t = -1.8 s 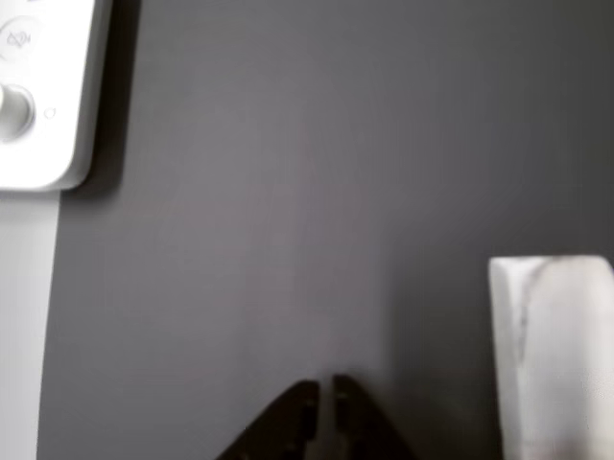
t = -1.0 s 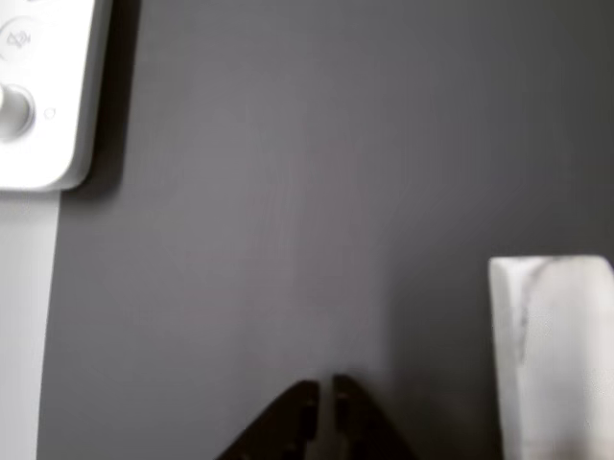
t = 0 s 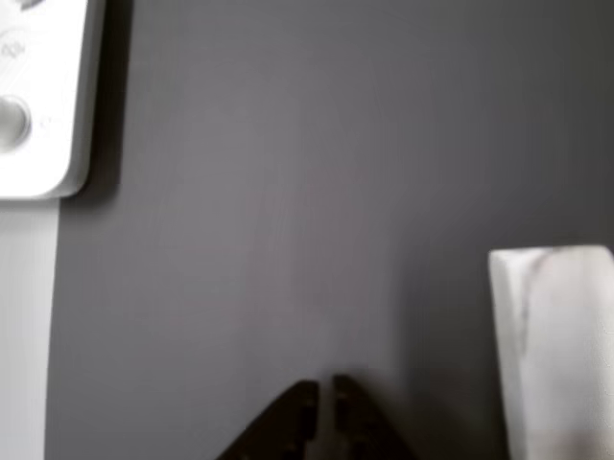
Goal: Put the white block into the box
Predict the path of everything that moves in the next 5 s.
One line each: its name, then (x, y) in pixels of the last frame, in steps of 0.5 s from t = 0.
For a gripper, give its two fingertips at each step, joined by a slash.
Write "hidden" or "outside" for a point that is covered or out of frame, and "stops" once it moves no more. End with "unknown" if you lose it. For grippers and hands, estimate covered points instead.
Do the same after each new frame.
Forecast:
white block: (566, 362) (455, 334) (345, 307) (315, 317) (259, 327) (246, 338) (246, 349) (249, 359) (263, 365) (276, 370) (287, 374)
black gripper: (313, 382)/(339, 376) (313, 383)/(339, 376) (313, 383)/(339, 377) (283, 380)/(337, 376) (169, 379)/(338, 375) (150, 377)/(337, 375) (159, 376)/(337, 375) (170, 374)/(337, 375) (187, 373)/(339, 375) (205, 372)/(342, 375) (220, 371)/(343, 376)

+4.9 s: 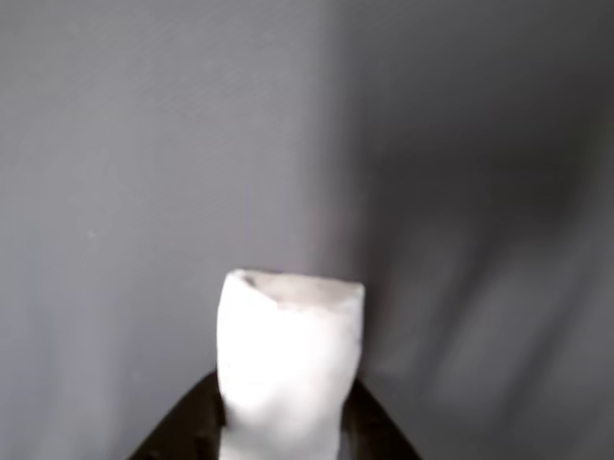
white block: (287, 374) (287, 374) (287, 374) (287, 374) (287, 374) (288, 374) (288, 374) (288, 374) (287, 374) (279, 363) (229, 314)
black gripper: (220, 371)/(343, 376) (220, 371)/(343, 376) (220, 371)/(343, 376) (220, 371)/(343, 376) (220, 371)/(343, 376) (220, 371)/(343, 376) (219, 371)/(343, 376) (219, 371)/(343, 376) (217, 371)/(343, 376) (188, 374)/(338, 375) (134, 381)/(336, 374)

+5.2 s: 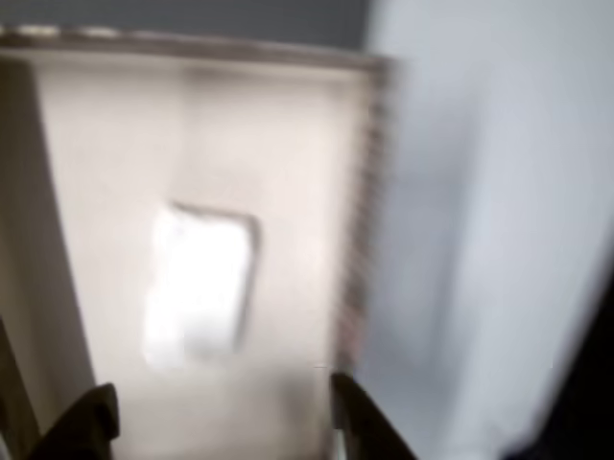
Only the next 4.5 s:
white block: (199, 286) (295, 305) (352, 316) hidden hidden hidden hidden hidden hidden hidden
black gripper: (109, 385)/(336, 374) (107, 386)/(336, 374) (158, 384)/(337, 375) (289, 378)/(338, 376) (313, 382)/(339, 376) stops

